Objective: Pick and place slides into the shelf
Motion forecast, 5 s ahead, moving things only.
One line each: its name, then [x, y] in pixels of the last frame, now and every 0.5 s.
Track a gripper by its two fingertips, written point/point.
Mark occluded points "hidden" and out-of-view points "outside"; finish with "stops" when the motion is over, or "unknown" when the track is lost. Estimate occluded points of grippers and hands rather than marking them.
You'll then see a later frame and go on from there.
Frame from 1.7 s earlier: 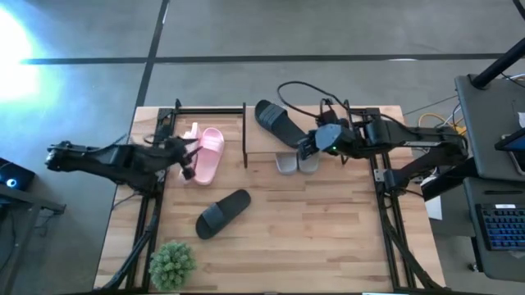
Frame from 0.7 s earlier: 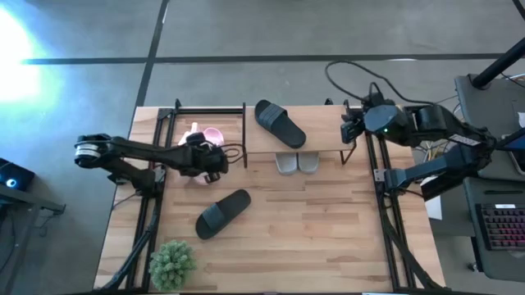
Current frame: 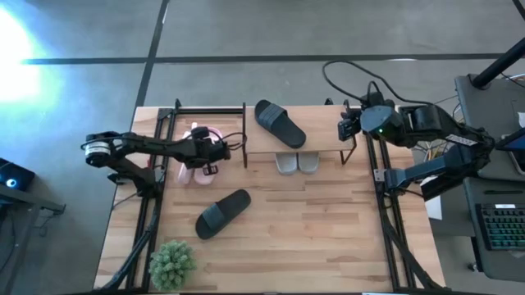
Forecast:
pink slide sandal: [208, 156] [208, 156] [212, 169] [224, 189] [264, 203] [286, 206] [296, 201] [306, 197] stops
robot's left gripper: [211, 144]/[213, 149] [213, 146]/[213, 147] [214, 146]/[214, 146] [229, 178]/[229, 178] [277, 193]/[277, 193] [309, 184]/[309, 184] [311, 183]/[309, 191] [299, 165]/[298, 176] [244, 121]/[250, 132] [217, 121]/[222, 124] [211, 129]/[211, 129]
robot's right gripper: [342, 114]/[349, 111] [342, 114]/[349, 111] [343, 112]/[350, 109] [344, 112]/[350, 110] [347, 119]/[352, 116] [361, 119]/[365, 117] [365, 117]/[369, 116] [361, 120]/[365, 119] [349, 140]/[351, 138] [319, 117]/[319, 117] [303, 118]/[303, 118]

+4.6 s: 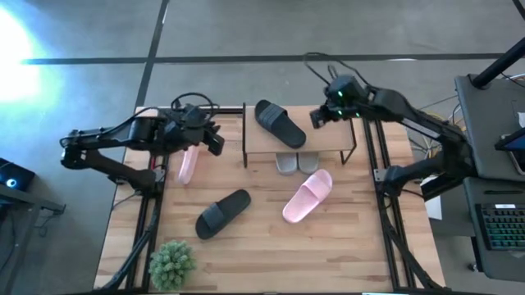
black slide sandal: [281, 124] [278, 124] [275, 124] [272, 125] [272, 125] [272, 125] [272, 125] [272, 124] [270, 122] [267, 122] [259, 125]
robot's left gripper: [214, 122]/[218, 125] [211, 129]/[211, 129] [210, 129]/[210, 129] [208, 128]/[208, 128] [209, 129]/[209, 129] [243, 118]/[244, 120] [262, 122]/[268, 131] [263, 112]/[270, 120] [260, 106]/[264, 112] [262, 110]/[262, 110] [250, 112]/[251, 112]
robot's right gripper: [315, 114]/[315, 114] [302, 119]/[302, 119] [292, 129]/[292, 129] [281, 122]/[281, 122] [291, 122]/[291, 122] [311, 107]/[311, 107] [340, 104]/[347, 102] [342, 112]/[349, 110] stops

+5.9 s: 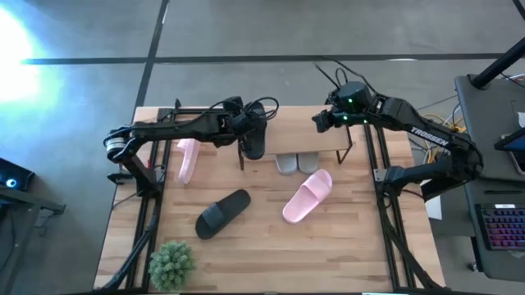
robot's left gripper: [248, 118]/[248, 118] [251, 121]/[251, 121] [245, 117]/[248, 122] [245, 118]/[247, 121] [247, 120]/[248, 123] [246, 119]/[250, 127] [247, 120]/[251, 129] [243, 124]/[247, 133] [239, 141]/[241, 144] [225, 134]/[225, 134] [242, 154]/[242, 154]
robot's right gripper: [313, 119]/[316, 117] [310, 121]/[314, 119] [310, 121]/[314, 119] [310, 121]/[315, 118] [310, 121]/[315, 119] [310, 121]/[315, 119] [311, 125]/[316, 123] [309, 128]/[313, 126] [294, 137]/[296, 136] [280, 149]/[280, 149] [278, 143]/[278, 143]

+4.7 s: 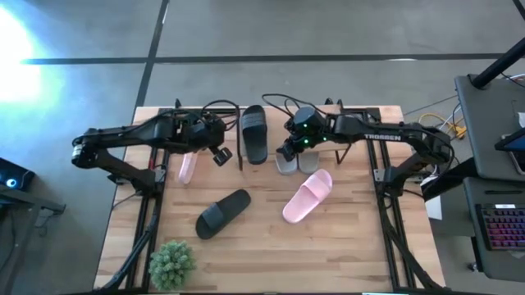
robot's left gripper: [223, 133]/[223, 134] [252, 165]/[252, 165] [264, 173]/[264, 173] [262, 163]/[262, 163] [258, 158]/[258, 158] [258, 157]/[258, 157] [236, 153]/[236, 153] [233, 151]/[233, 152] [229, 154]/[229, 154] [214, 154]/[214, 154] [206, 156]/[206, 156]
robot's right gripper: [277, 151]/[277, 151] [285, 130]/[285, 130] [314, 118]/[314, 118] [319, 122]/[319, 122] [320, 125]/[320, 125] [320, 125]/[320, 125] [318, 153]/[318, 153] [326, 174]/[326, 174] [334, 200]/[336, 197] [315, 204]/[320, 199] [315, 201]/[322, 196]

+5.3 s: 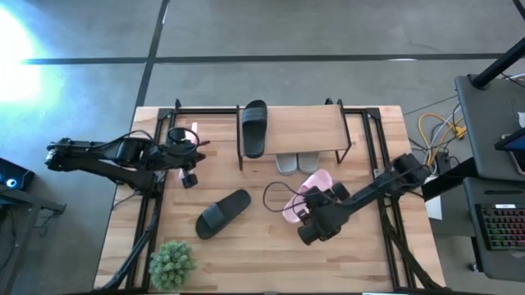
pink slide sandal: [308, 196] [304, 194] [301, 191] [302, 192] [302, 207] [301, 204] [308, 162] [322, 132] [328, 130] stops
robot's left gripper: [205, 156]/[205, 156] [207, 155]/[207, 156] [210, 156]/[210, 156] [211, 157]/[212, 158] [211, 158]/[211, 158] [211, 158]/[211, 158] [211, 156]/[211, 157] [210, 151]/[211, 151] [211, 146]/[211, 146] [214, 147]/[214, 147] [216, 149]/[216, 149]
robot's right gripper: [314, 196]/[320, 192] [311, 189]/[317, 185] [311, 187]/[317, 183] [312, 186]/[318, 182] [320, 186]/[320, 186] [311, 196]/[311, 195] [310, 141]/[310, 141] [324, 113]/[324, 113] [330, 111]/[330, 110] [327, 114]/[327, 113] [329, 115]/[329, 115]

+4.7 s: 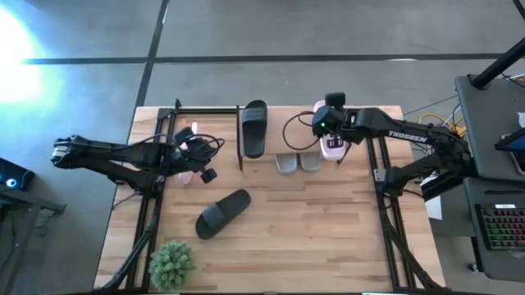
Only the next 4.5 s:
robot's right gripper: [327, 116]/[327, 116] [330, 116]/[330, 116] [332, 118]/[332, 115] [333, 123]/[334, 115] [339, 130]/[343, 122] [336, 160]/[336, 159] [338, 171]/[338, 171] [337, 158]/[337, 158] [339, 156]/[339, 156] [368, 147]/[368, 147]

